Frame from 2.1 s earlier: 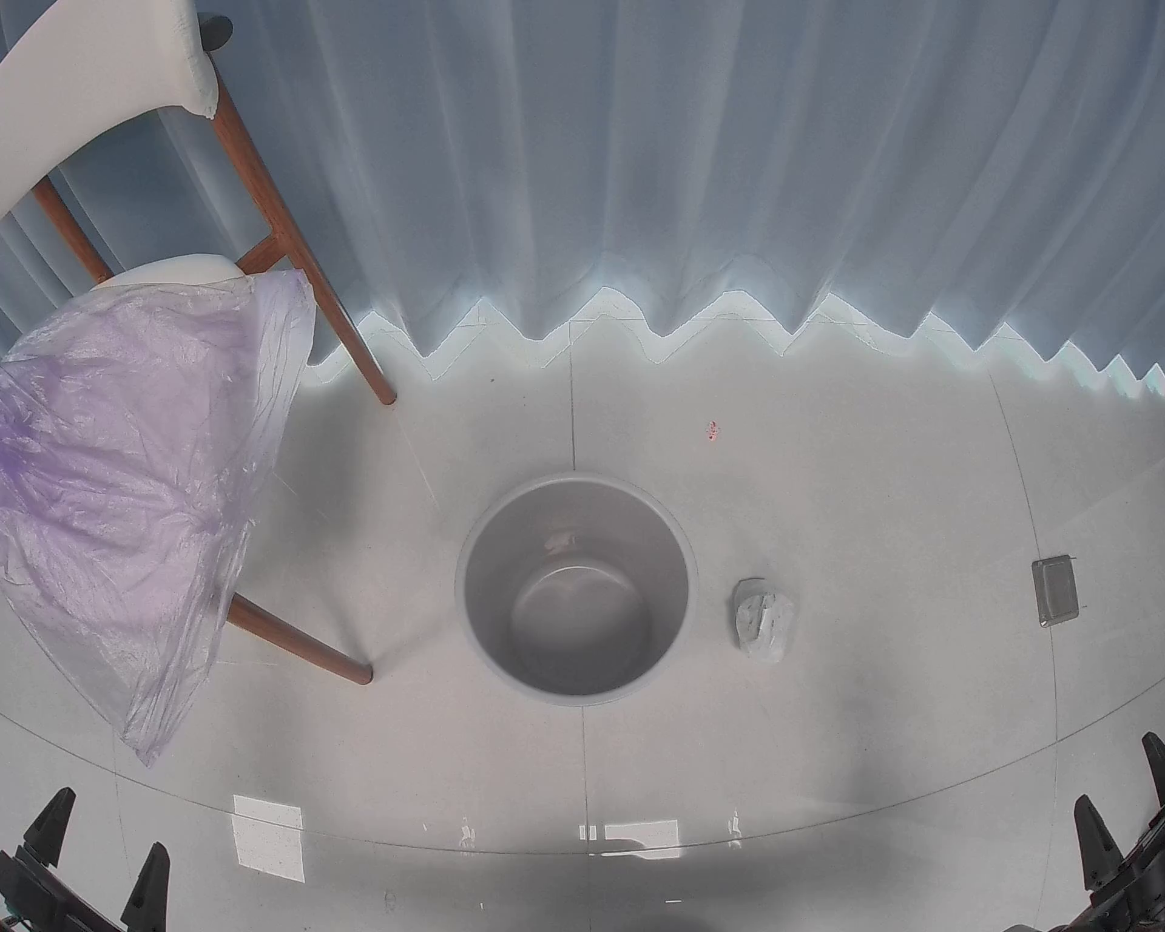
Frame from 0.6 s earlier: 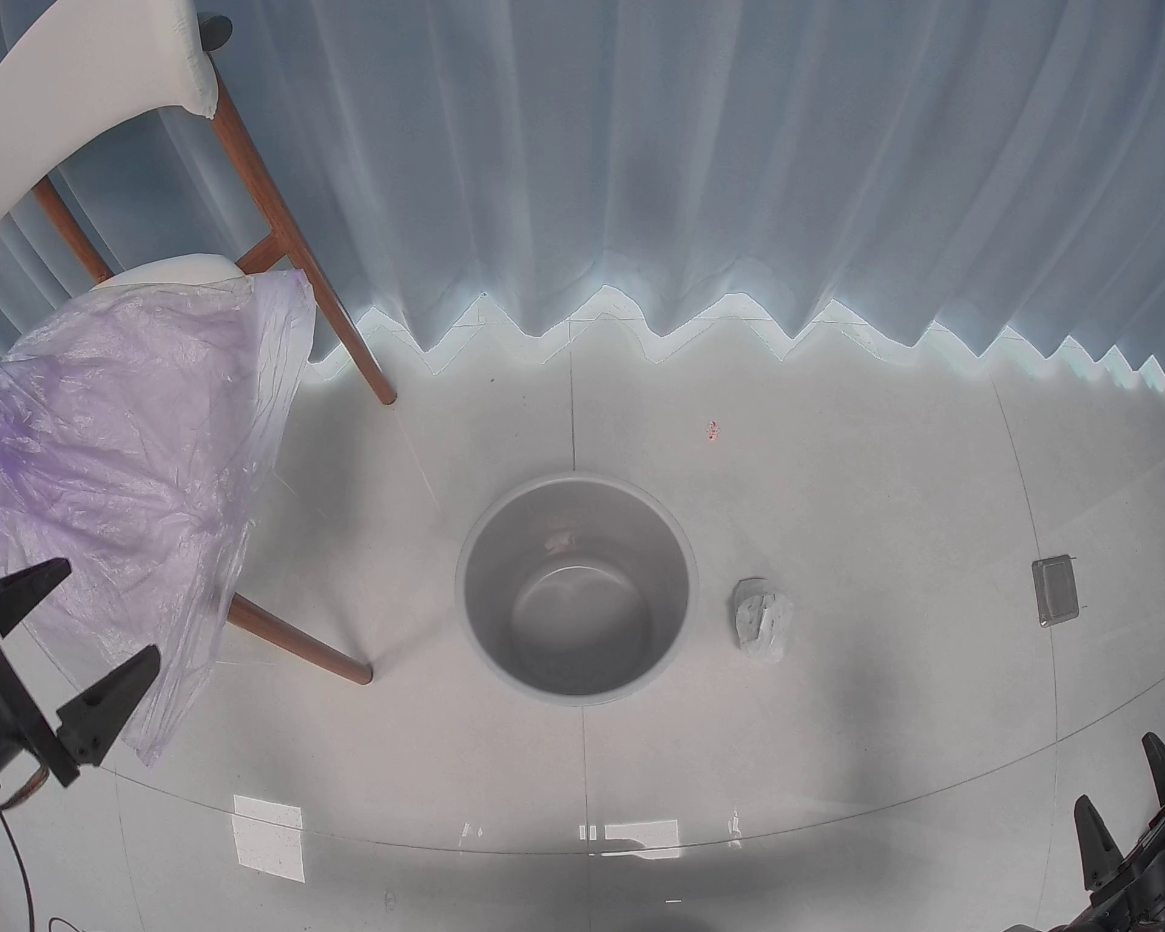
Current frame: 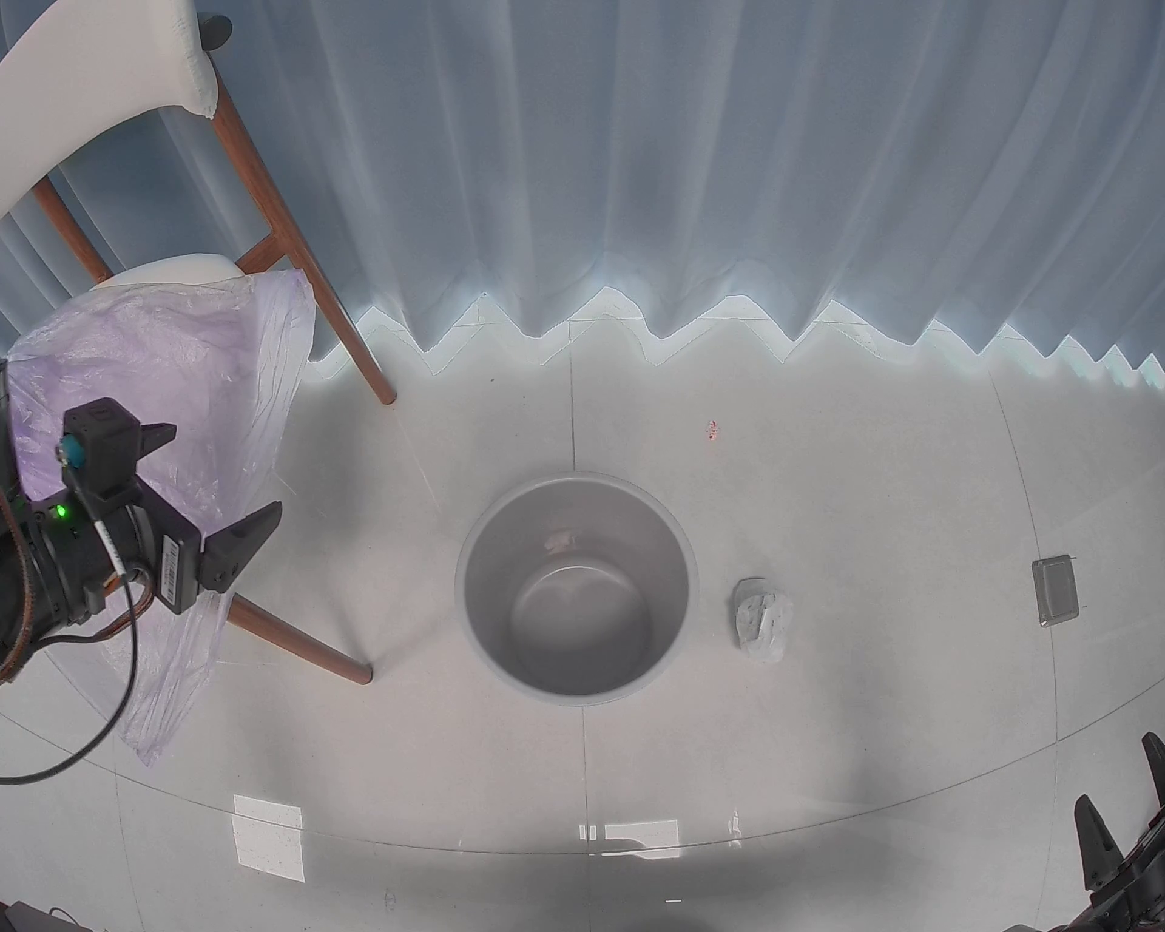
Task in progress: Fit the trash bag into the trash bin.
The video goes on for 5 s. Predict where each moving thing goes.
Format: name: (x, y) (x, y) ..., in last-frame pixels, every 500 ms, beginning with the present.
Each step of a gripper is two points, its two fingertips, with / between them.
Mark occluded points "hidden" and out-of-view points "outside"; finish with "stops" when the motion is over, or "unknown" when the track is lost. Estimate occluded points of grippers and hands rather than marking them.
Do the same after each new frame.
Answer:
purple translucent trash bag: (131, 477) (131, 477) (133, 477) (130, 475) (153, 469) (226, 459) (328, 477) (482, 555) (546, 561) (555, 528) (482, 482)
robot's left gripper: (178, 435)/(276, 511) (192, 442)/(272, 542) (208, 439)/(286, 530) (239, 457)/(244, 462) (207, 440)/(213, 442) (280, 430)/(285, 434) (418, 461)/(422, 463) (551, 616)/(552, 621) (571, 512)/(574, 515) (497, 399)/(500, 400) (475, 339)/(479, 339)

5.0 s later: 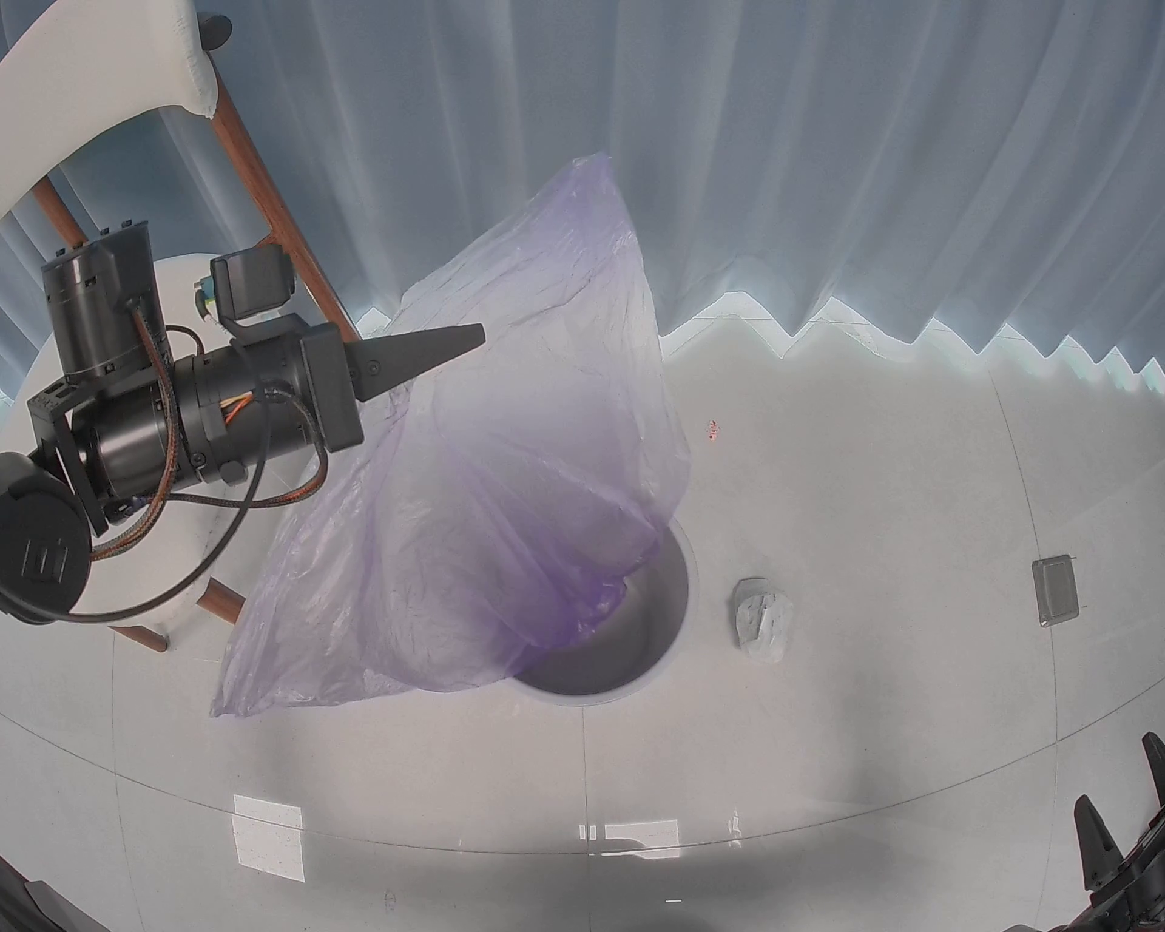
purple translucent trash bag: (482, 482) (470, 537) (492, 597) (530, 653) (538, 667) (540, 671) (541, 674) (542, 673) (549, 669) (553, 664) (561, 664)
robot's left gripper: (475, 339)/(479, 339) (509, 407)/(513, 409) (556, 457)/(560, 459) (602, 612)/(606, 617) (604, 687)/(608, 693) (590, 674)/(594, 680) (581, 658)/(585, 664) (582, 659)/(586, 665) (586, 664)/(590, 670) (604, 637)/(609, 643) (625, 642)/(629, 648)
robot's right gripper: (1079, 805)/(1141, 744) (1079, 805)/(1141, 744) (1079, 804)/(1141, 744) (1078, 806)/(1140, 744) (1110, 782)/(1163, 714) (1041, 709)/(1085, 669) (894, 675)/(959, 655) (814, 600)/(856, 593) (744, 549)/(748, 549) (675, 536)/(679, 535) (625, 611)/(629, 608)

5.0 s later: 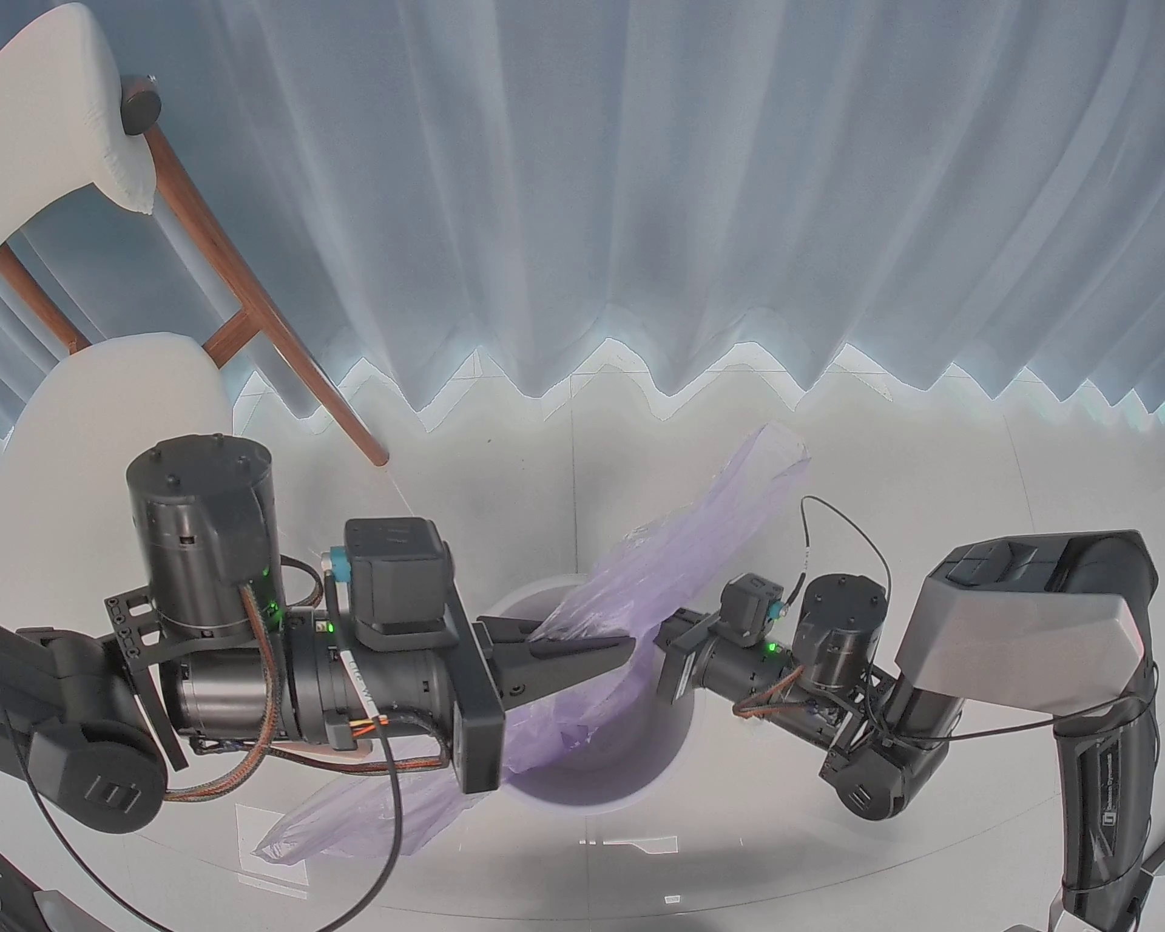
purple translucent trash bag: (561, 664) (573, 669) (581, 673) (582, 671) (582, 670) (582, 663) (597, 633) (592, 664) (588, 678) (604, 692) (620, 702)
robot's left gripper: (625, 642)/(629, 648) (704, 601)/(708, 606) (694, 591)/(698, 596) (689, 563)/(694, 567) (685, 563)/(689, 567) (688, 552)/(692, 556) (693, 571)/(698, 575) (678, 639)/(682, 642) (654, 668)/(659, 672) (642, 725)/(646, 729) (654, 749)/(658, 753)
robot's right gripper: (625, 611)/(629, 608) (588, 706)/(592, 703) (717, 699)/(721, 697) (636, 883)/(639, 878) (489, 924)/(493, 920) (478, 808)/(483, 806) (553, 667)/(558, 666) (491, 764)/(496, 763) outside (682, 868)/(686, 864) (807, 570)/(859, 594)

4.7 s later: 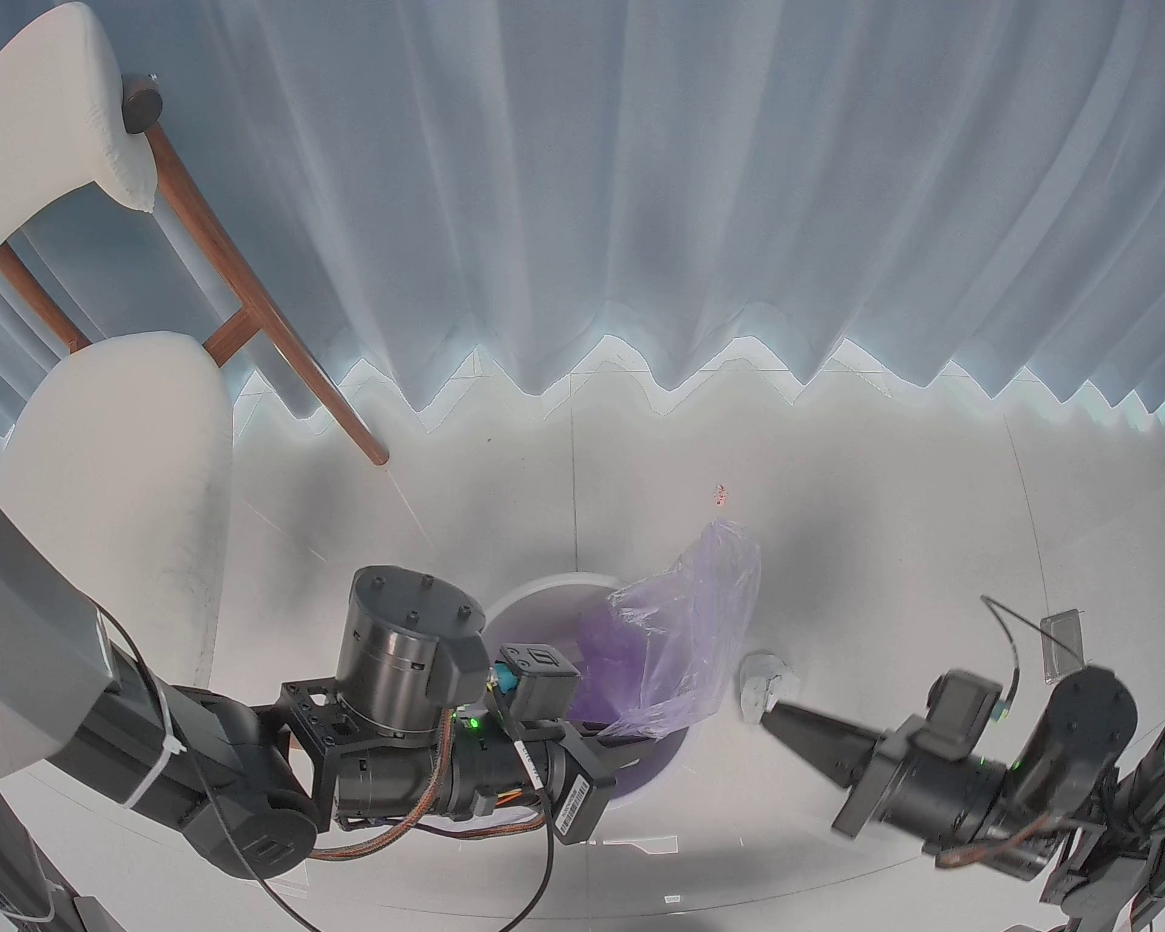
purple translucent trash bag: (613, 699) (624, 704) (626, 708) (630, 710) (634, 713) (639, 716) (642, 722) (641, 733) stops
robot's left gripper: (646, 738)/(651, 742) (656, 751)/(661, 756) (662, 757)/(666, 762) (663, 761)/(667, 765) (665, 763)/(670, 767) (675, 767)/(685, 777) (617, 728)/(723, 791) (450, 712)/(534, 771) (411, 807)/(472, 889) (453, 731)/(519, 816) (479, 757)/(542, 835)
robot's right gripper: (768, 724)/(777, 721) (794, 573)/(855, 606) (785, 569)/(859, 586) (750, 612)/(828, 622) (745, 655)/(764, 656) (754, 635)/(759, 636) (762, 633)/(767, 634) (779, 665)/(783, 665) (784, 670)/(788, 670) (768, 676)/(773, 676) (762, 674)/(767, 674)

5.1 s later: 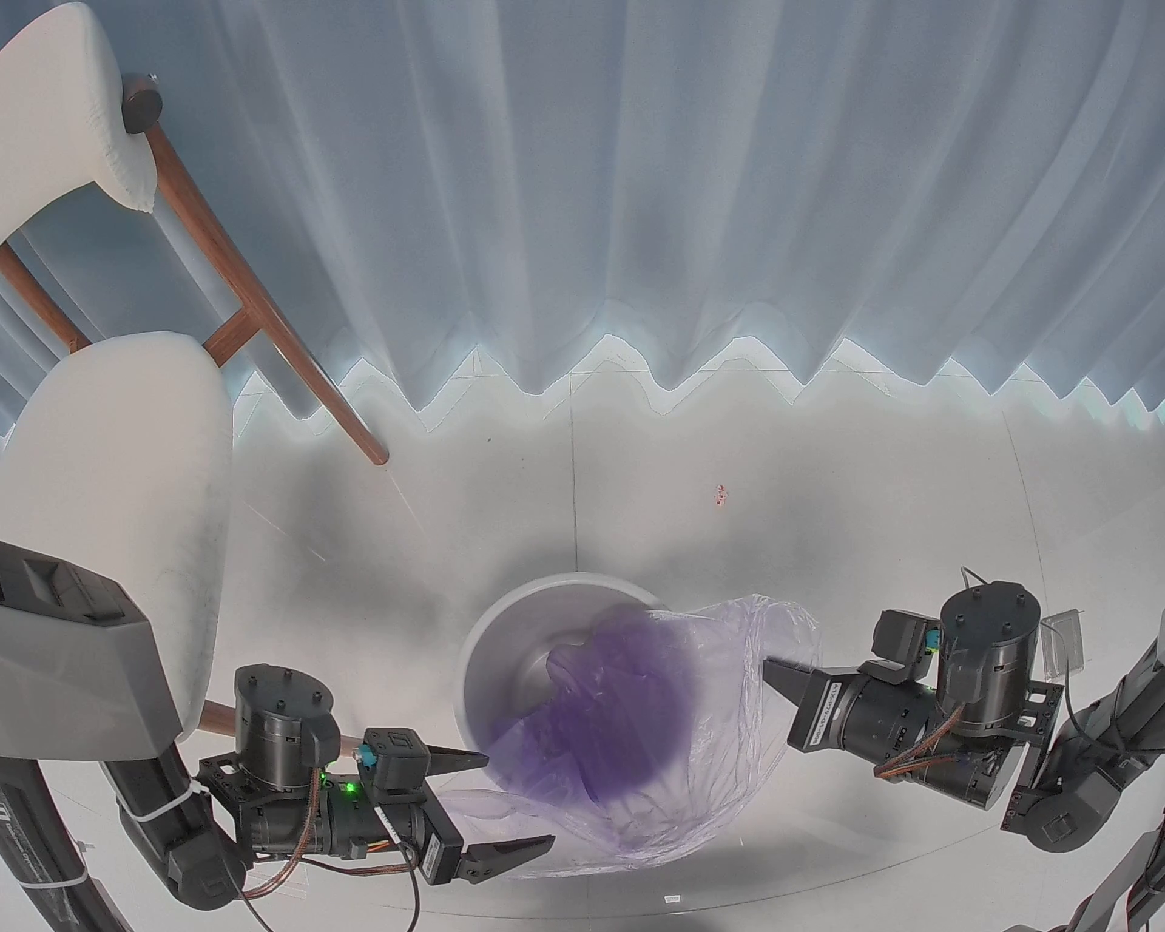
purple translucent trash bag: (637, 739) (640, 738) (641, 729) (610, 695) (584, 681) (573, 674) (582, 623) (592, 603) (593, 631) (593, 657) (590, 675)
robot's left gripper: (486, 764)/(548, 841) (510, 759)/(566, 822) (546, 719)/(550, 721) (513, 656)/(518, 656) (476, 645)/(480, 645) (482, 646)/(486, 646) (478, 583)/(483, 583) (444, 585)/(448, 584) (442, 608)/(446, 607) (433, 658)/(437, 657) (422, 676)/(426, 675)
robot's right gripper: (762, 675)/(767, 675) (762, 675)/(766, 675) (768, 660)/(772, 660) (755, 601)/(759, 601) (700, 604)/(705, 604) (675, 628)/(679, 627) (727, 532)/(731, 532) (749, 545)/(753, 544) (756, 562)/(760, 562) (755, 615)/(758, 614) (747, 648)/(751, 646)

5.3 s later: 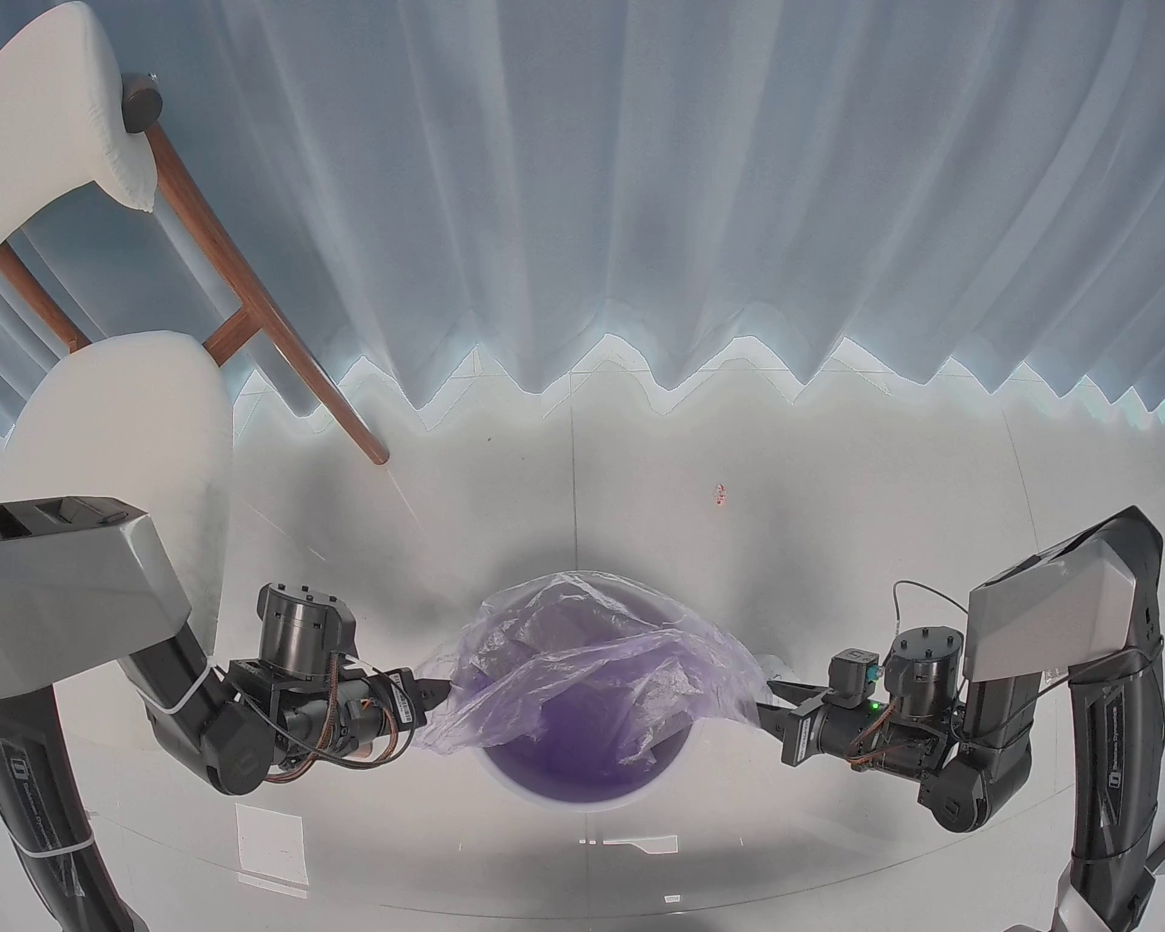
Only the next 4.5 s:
purple translucent trash bag: (588, 679) (588, 675) (588, 672) (588, 672) (588, 672) (581, 684) (570, 700) (566, 707) (569, 709) (574, 720)
robot's left gripper: (388, 707)/(451, 691) (345, 702)/(417, 668) (348, 694)/(408, 644) (424, 624)/(498, 623) (494, 628)/(558, 652) (528, 729)/(531, 732) (508, 857)/(510, 861) (514, 866)/(516, 870) (521, 873)/(523, 877) (520, 881)/(522, 885)
robot's right gripper: (741, 710)/(768, 696) (760, 685)/(815, 678) (832, 664)/(887, 678) (869, 621)/(920, 644) (864, 649)/(921, 666) (864, 661)/(922, 677) (831, 701)/(894, 708) (723, 748)/(801, 746) (649, 763)/(727, 758) (744, 758)/(748, 758)

